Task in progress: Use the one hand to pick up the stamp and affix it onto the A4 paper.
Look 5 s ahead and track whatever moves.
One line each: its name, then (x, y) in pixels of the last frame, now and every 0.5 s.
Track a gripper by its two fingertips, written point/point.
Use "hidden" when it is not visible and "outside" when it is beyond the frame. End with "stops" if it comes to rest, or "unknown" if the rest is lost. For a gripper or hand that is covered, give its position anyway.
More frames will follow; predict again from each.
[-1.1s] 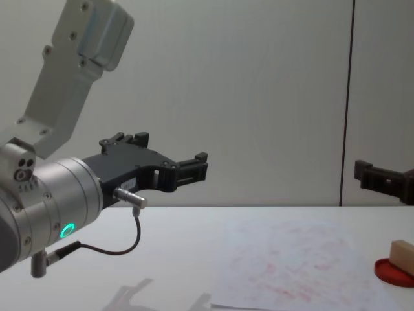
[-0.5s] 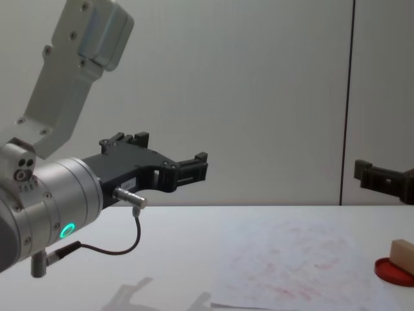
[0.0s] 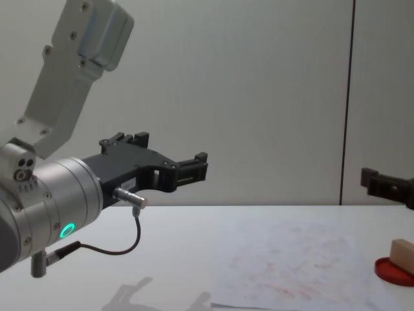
wooden stamp: (409, 260) (409, 260) (409, 260) (409, 260) (409, 260) (409, 260) (403, 247) (393, 226) (342, 204) (314, 213) (293, 229)
right gripper: (365, 177)/(413, 172) (376, 199)/(413, 194) (386, 222)/(413, 216) (394, 241)/(413, 235) (393, 248)/(413, 243) (392, 255)/(413, 251) (390, 243)/(410, 240) (385, 221)/(404, 218) (336, 201)/(354, 198) (307, 210)/(325, 207) (287, 227)/(305, 223)

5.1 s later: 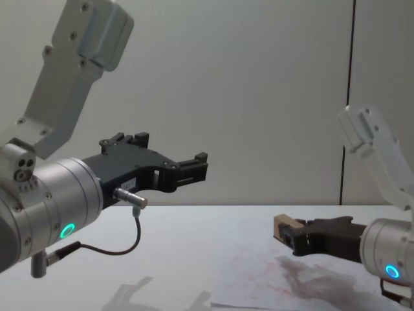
wooden stamp: (289, 232) (293, 247) (297, 254) (305, 247) (328, 206) (354, 177) (392, 200) (404, 230) (407, 244) (411, 257) (411, 260)
right gripper: (283, 230)/(301, 226) (285, 245)/(303, 241) (289, 252)/(308, 247) (298, 244)/(316, 241) (321, 203)/(339, 199) (347, 174)/(366, 171) (386, 196)/(405, 194) (397, 227)/(413, 225) (399, 240)/(413, 237) (386, 254)/(413, 249) (380, 235)/(413, 231)

